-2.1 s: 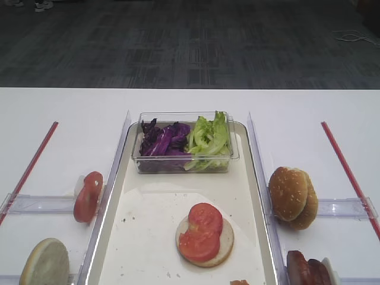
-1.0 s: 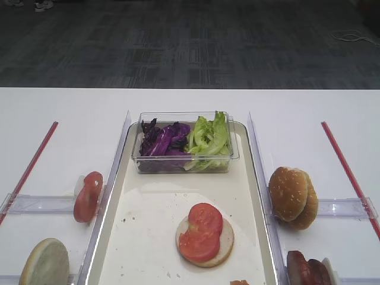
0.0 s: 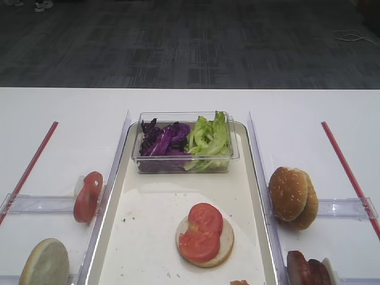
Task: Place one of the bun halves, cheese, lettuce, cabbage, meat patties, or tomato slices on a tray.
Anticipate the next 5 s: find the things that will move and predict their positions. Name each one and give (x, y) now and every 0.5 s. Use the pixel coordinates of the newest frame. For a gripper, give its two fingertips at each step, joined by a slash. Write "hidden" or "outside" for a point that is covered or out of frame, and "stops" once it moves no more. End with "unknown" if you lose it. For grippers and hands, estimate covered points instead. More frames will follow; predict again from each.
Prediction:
robot's right gripper: outside outside outside outside (344, 256)/outside (320, 255)/outside (320, 247)/outside (295, 265)/(357, 267) (267, 257)/(325, 263) (258, 259)/(315, 266) (255, 267)/(312, 274)

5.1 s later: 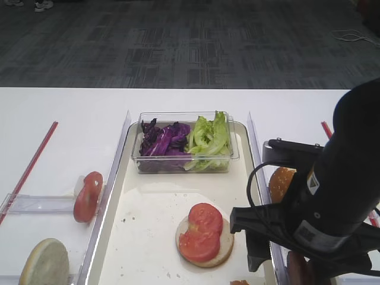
round ham slice: (299, 271) (299, 271) (299, 271) (298, 271) (298, 271) (299, 271) (301, 271) (297, 251) (267, 236) (232, 223) (207, 212)
robot's right gripper: (258, 267)/(309, 273) (270, 271)/(301, 274) (285, 276)/(302, 277) (296, 275)/(305, 276) (299, 273)/(307, 273) (298, 274)/(306, 275) (310, 278)/(318, 278) (300, 250)/(307, 250) (264, 222)/(271, 223) (233, 218)/(239, 219) (212, 203)/(218, 205)

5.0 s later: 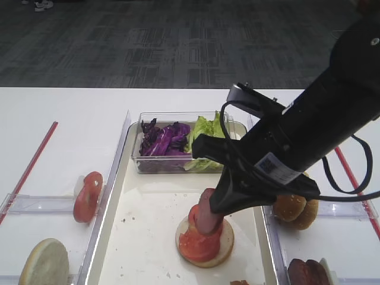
round ham slice: (208, 213) (193, 219) (189, 226) (192, 228) (195, 230) (198, 230) (200, 232) stops
robot's right gripper: (214, 205)/(219, 207) (194, 213)/(198, 215) (194, 220)/(199, 222) (199, 218)/(204, 220) (202, 223)/(207, 225) (203, 225)/(214, 228) (202, 220)/(221, 225) (206, 223)/(226, 228) (206, 221)/(225, 226) (215, 205)/(236, 209) (229, 173)/(251, 174)

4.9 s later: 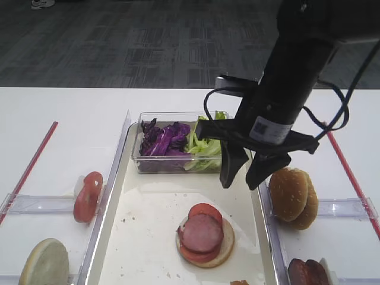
robot's right gripper: (226, 181)/(248, 183) (236, 150)/(258, 151) (248, 146)/(270, 145) (289, 118)/(312, 119) (350, 128)/(375, 130) (373, 143)/outside outside outside outside stops

